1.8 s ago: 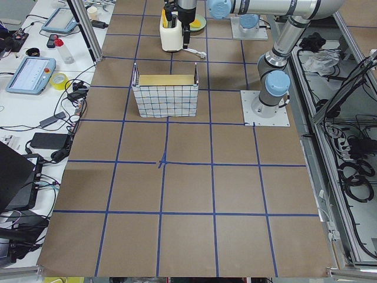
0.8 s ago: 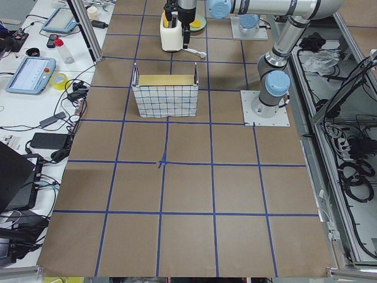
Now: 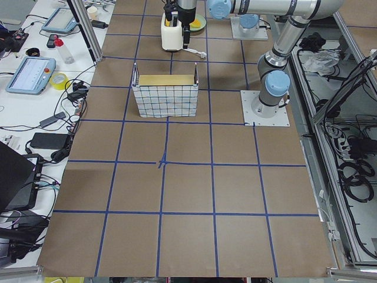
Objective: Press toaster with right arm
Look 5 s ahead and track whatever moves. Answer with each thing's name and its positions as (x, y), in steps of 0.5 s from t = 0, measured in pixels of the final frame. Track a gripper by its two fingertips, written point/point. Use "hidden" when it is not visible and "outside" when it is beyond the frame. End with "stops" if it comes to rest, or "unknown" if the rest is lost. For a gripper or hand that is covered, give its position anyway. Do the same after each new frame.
yellow bread slice: (167, 27) (167, 25) (166, 23) (165, 19) stops
left gripper: (170, 25)/(173, 25) (170, 23)/(172, 23) (170, 21)/(172, 21) (170, 17)/(172, 17) (170, 16)/(172, 16) (170, 14)/(172, 14) outside outside outside outside outside

